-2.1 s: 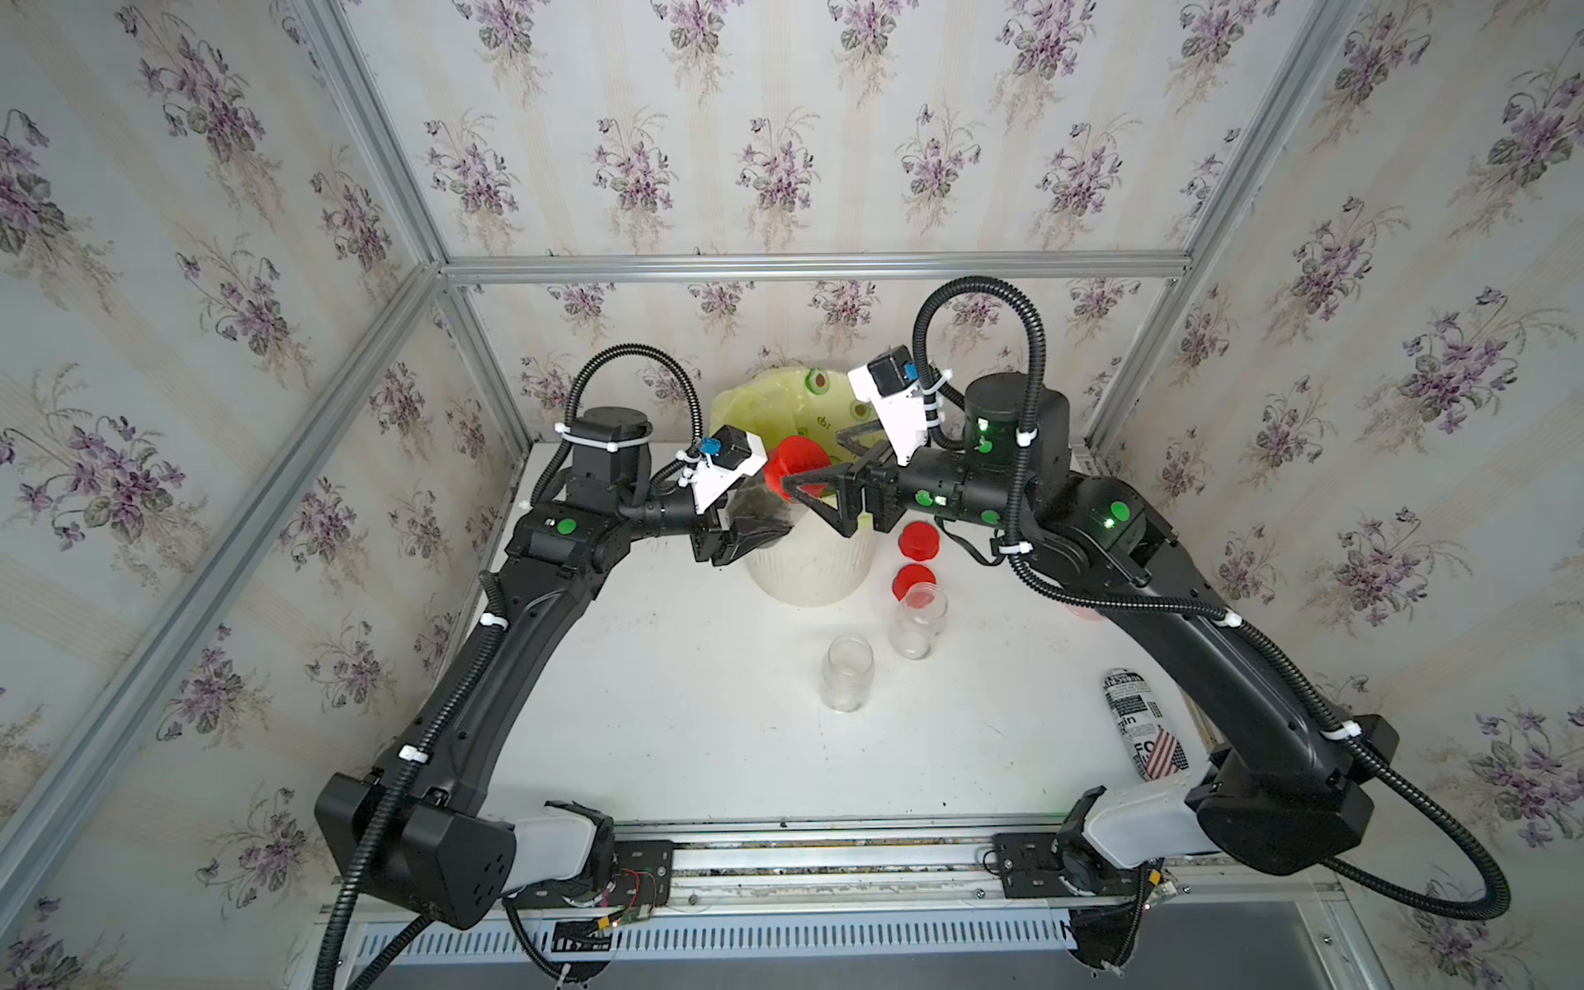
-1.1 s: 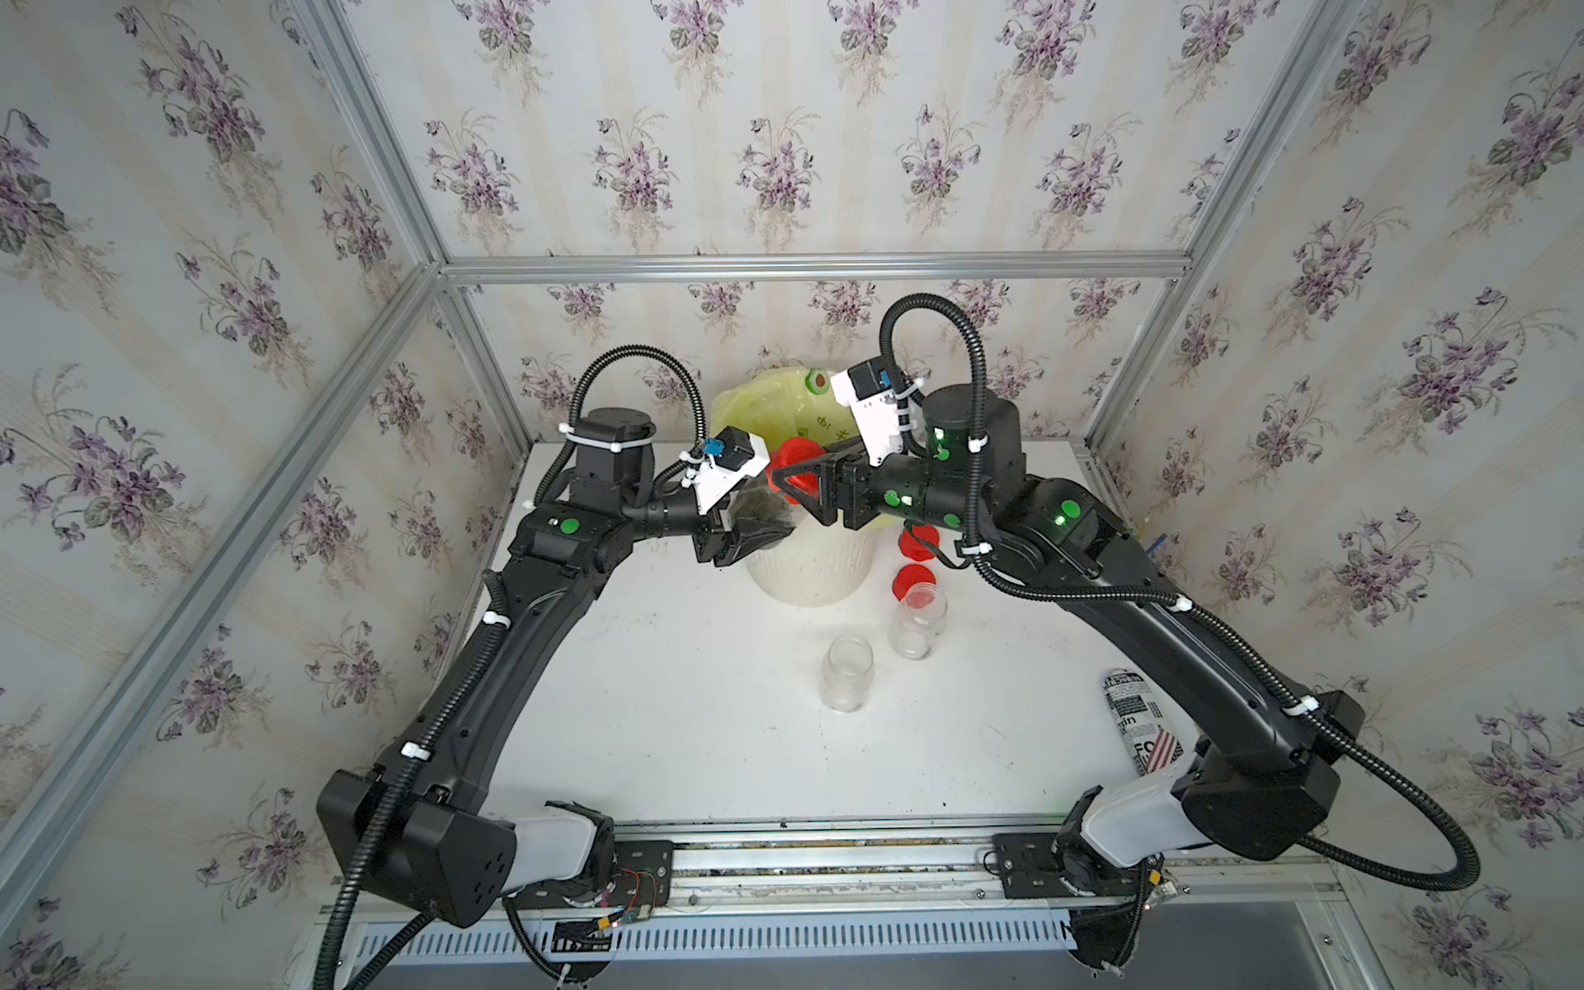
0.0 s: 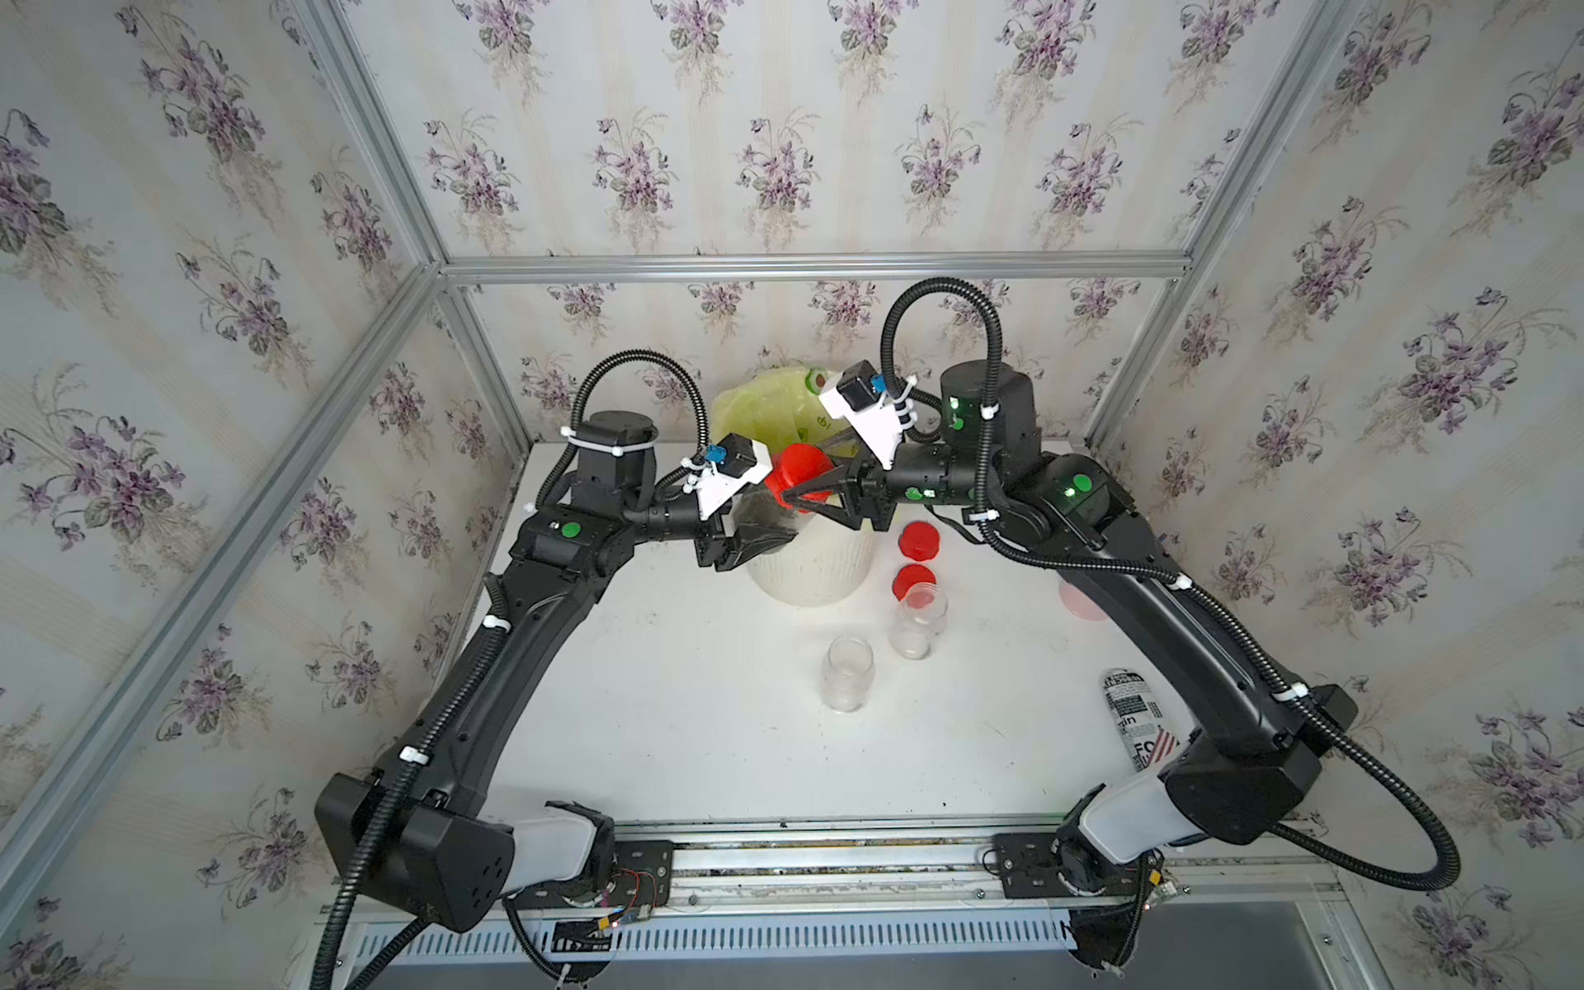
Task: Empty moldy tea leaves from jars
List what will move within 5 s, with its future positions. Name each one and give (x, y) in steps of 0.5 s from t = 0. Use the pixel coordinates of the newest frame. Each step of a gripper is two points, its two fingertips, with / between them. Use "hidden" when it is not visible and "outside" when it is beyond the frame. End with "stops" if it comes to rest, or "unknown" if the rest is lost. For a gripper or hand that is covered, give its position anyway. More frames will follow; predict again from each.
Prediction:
clear plastic jar: (770, 507) (772, 510) (772, 510) (780, 488) (782, 466) (777, 450) (772, 441) (769, 428) (765, 414) (769, 410) (777, 421)
red jar lid: (799, 475) (807, 478) (814, 478) (861, 466) (917, 463) (944, 505) (965, 554) (965, 580) stops
robot's left gripper: (776, 483)/(790, 533) (777, 489)/(791, 538) (778, 489)/(791, 538) (774, 474)/(790, 523) (771, 449)/(789, 500) (762, 431)/(783, 483) (754, 419)/(778, 471) (748, 406)/(773, 458) (744, 398)/(767, 449) (746, 381)/(765, 435) (757, 384)/(761, 437)
robot's right gripper: (792, 487)/(810, 454) (804, 499)/(808, 455) (812, 501)/(815, 455) (847, 483)/(862, 442) (905, 464)/(934, 449) (938, 506)/(970, 505) (951, 547)/(983, 552) (952, 574)/(983, 579) (951, 576)/(982, 581) (945, 578)/(984, 585) (939, 568)/(985, 577)

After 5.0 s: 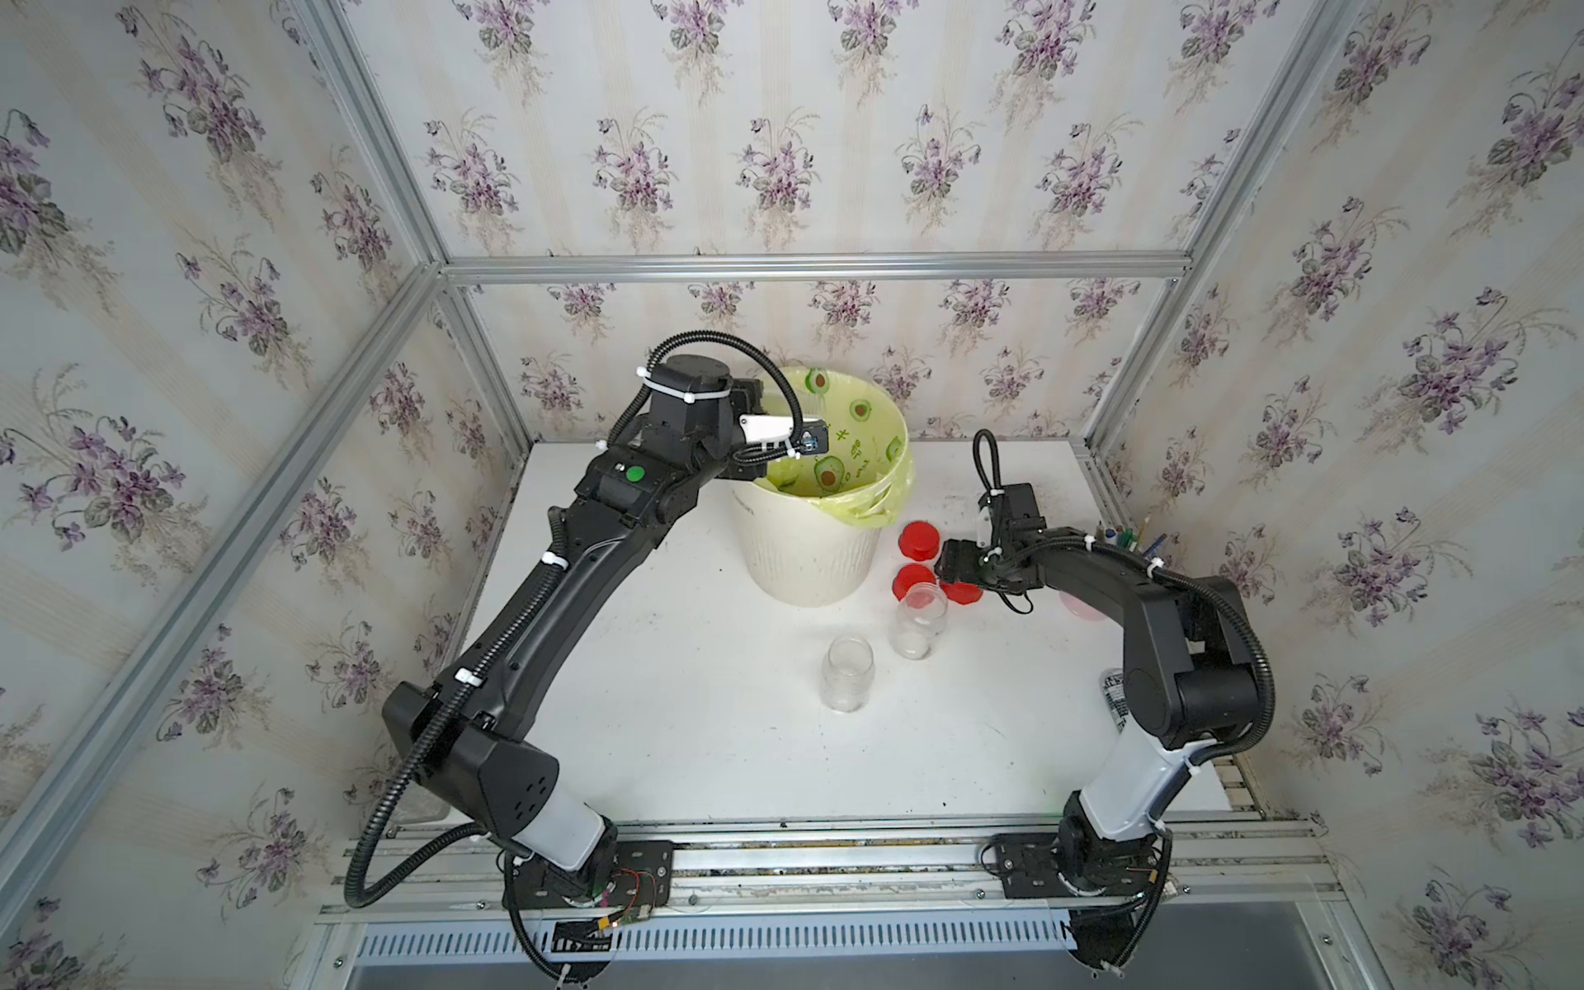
clear plastic jar: (777, 421) (782, 441) (789, 450) stops

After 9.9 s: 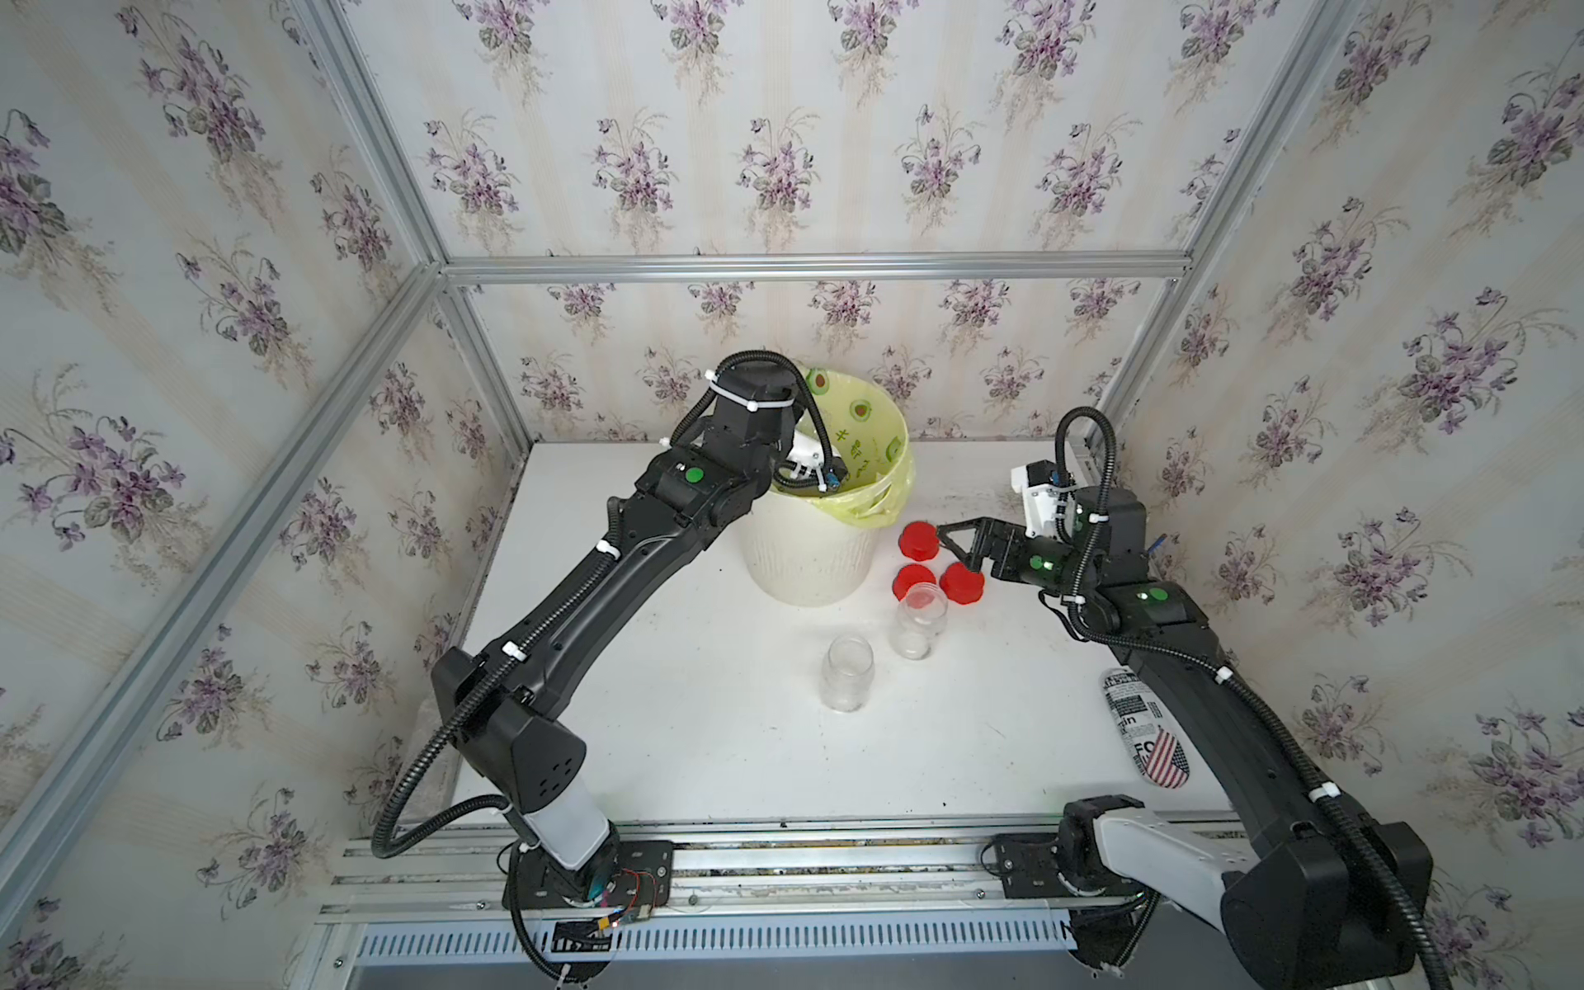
clear plastic jar: (795, 450) (801, 417) (798, 409) (797, 406) (791, 408) (788, 410) (787, 415) (798, 410) (804, 417) (775, 494) (747, 583)
robot's left gripper: (780, 374)/(749, 418) (769, 347)/(767, 401) (767, 370)/(778, 426) (770, 375)/(784, 432) (765, 374)/(780, 433) (766, 384)/(780, 443) (762, 387)/(774, 448) (762, 379)/(779, 452) (708, 381)/(745, 454) (603, 363)/(682, 405) (579, 402)/(666, 429)
robot's right gripper: (942, 530)/(980, 539) (944, 491)/(969, 497) (903, 436)/(918, 437) (842, 411)/(858, 411) (821, 407)/(833, 406) (805, 408)/(811, 407) (796, 418)/(798, 417) (800, 424)/(802, 424) (841, 407)/(843, 407) (803, 478)/(806, 476) (772, 559)/(775, 557)

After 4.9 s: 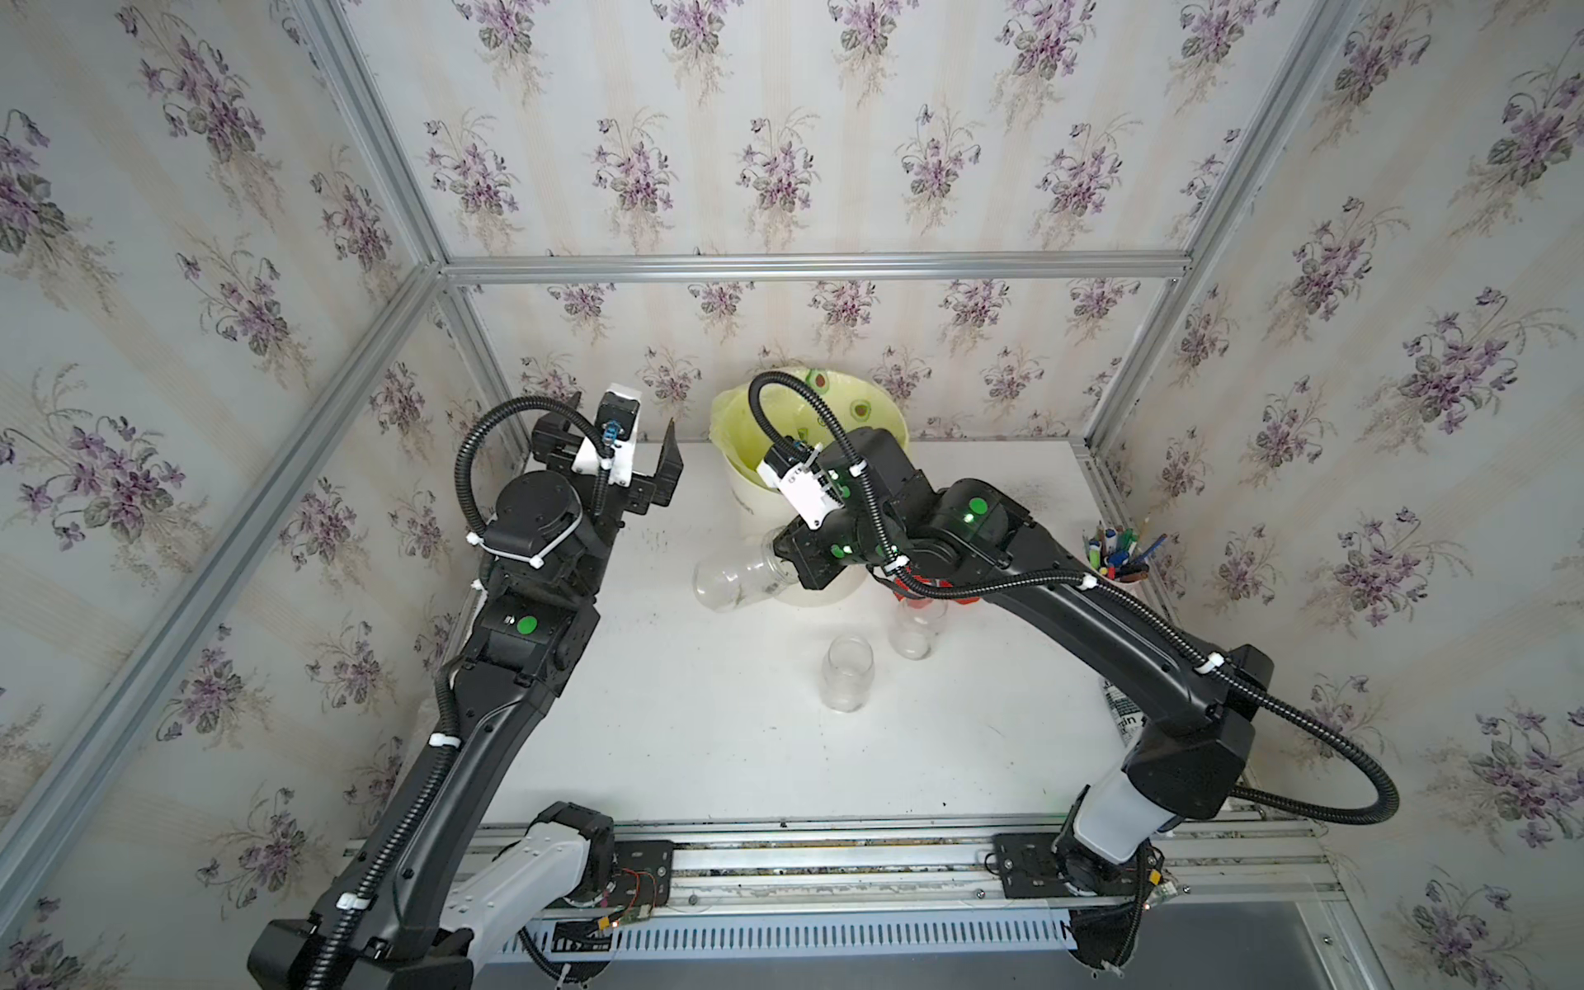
clear plastic jar: (745, 577) (753, 610) (762, 642) (769, 663) (777, 674) stops
robot's left gripper: (580, 396)/(667, 424) (576, 411)/(663, 435) (572, 417)/(658, 438) (569, 421)/(655, 442) (569, 422)/(655, 442) (572, 422)/(657, 442) (573, 422)/(658, 443) (576, 422)/(661, 443) (580, 423)/(663, 445) (583, 425)/(666, 446) (587, 439)/(668, 461)
robot's right gripper: (774, 547)/(777, 544) (772, 593)/(775, 590) (779, 618)/(782, 615) (787, 642)/(789, 639) (792, 650)/(794, 647) (792, 655)/(796, 650) (783, 664)/(798, 645) (779, 664)/(803, 635) (787, 655)/(812, 627) (789, 632)/(818, 604) (833, 567)/(889, 534)

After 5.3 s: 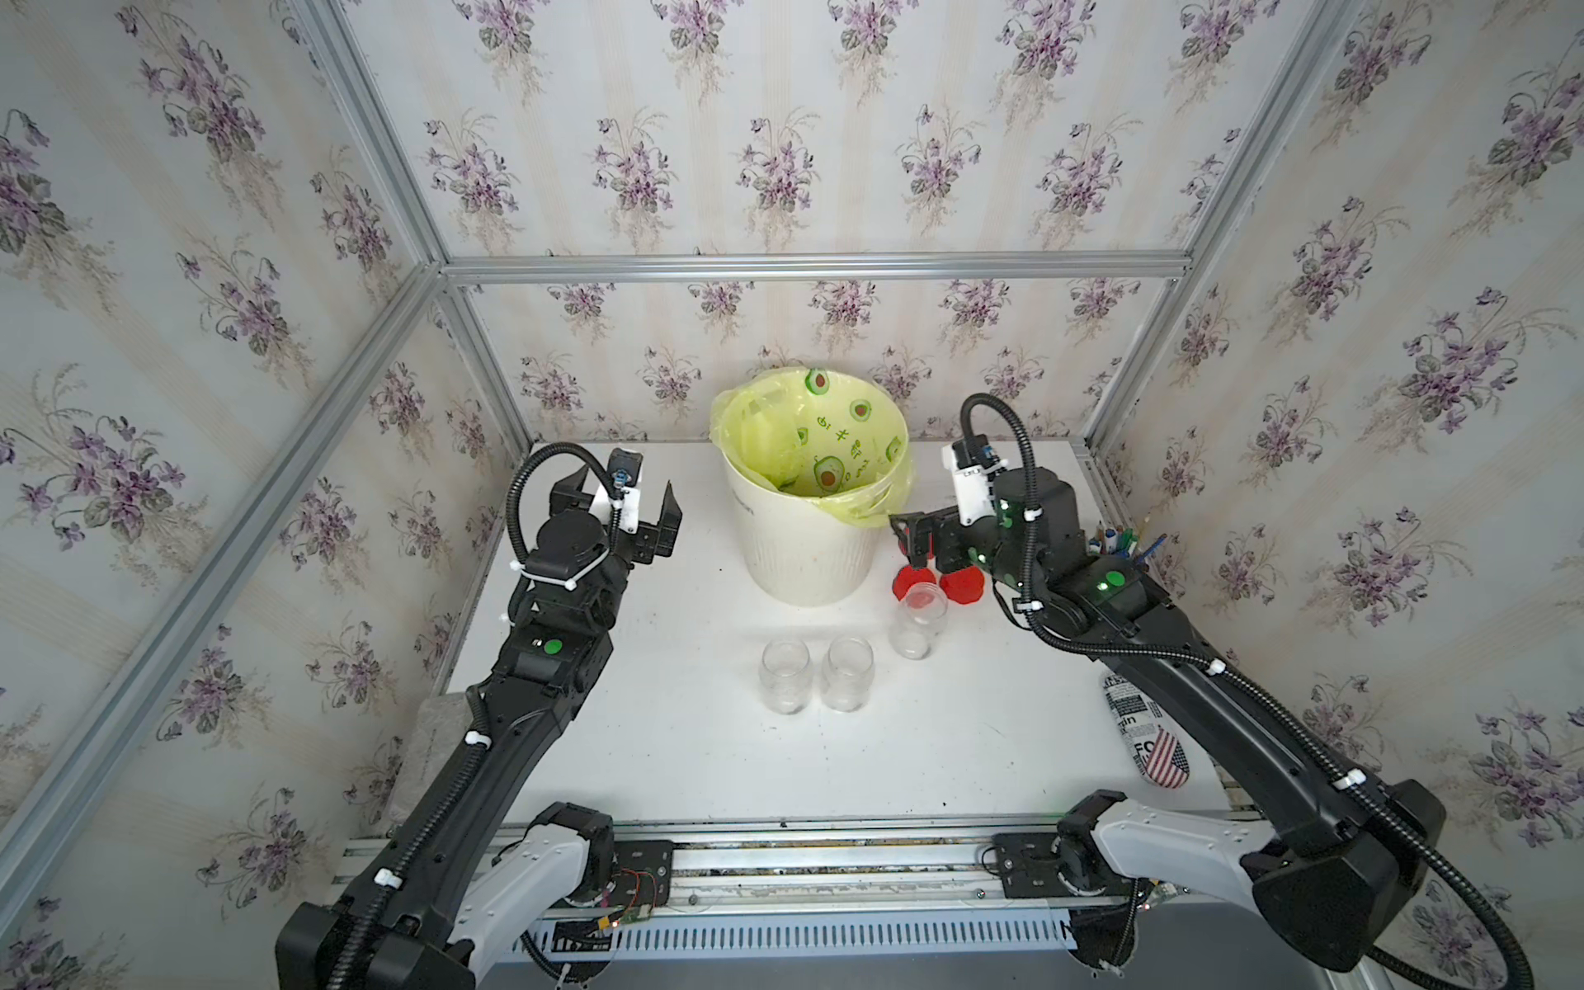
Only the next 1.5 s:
robot's left gripper: (588, 469)/(666, 487) (593, 528)/(664, 535) (595, 564)/(660, 562) (607, 571)/(670, 572)
robot's right gripper: (897, 518)/(960, 500) (973, 540)/(1033, 543) (998, 577)/(1058, 584) (997, 567)/(1057, 571)

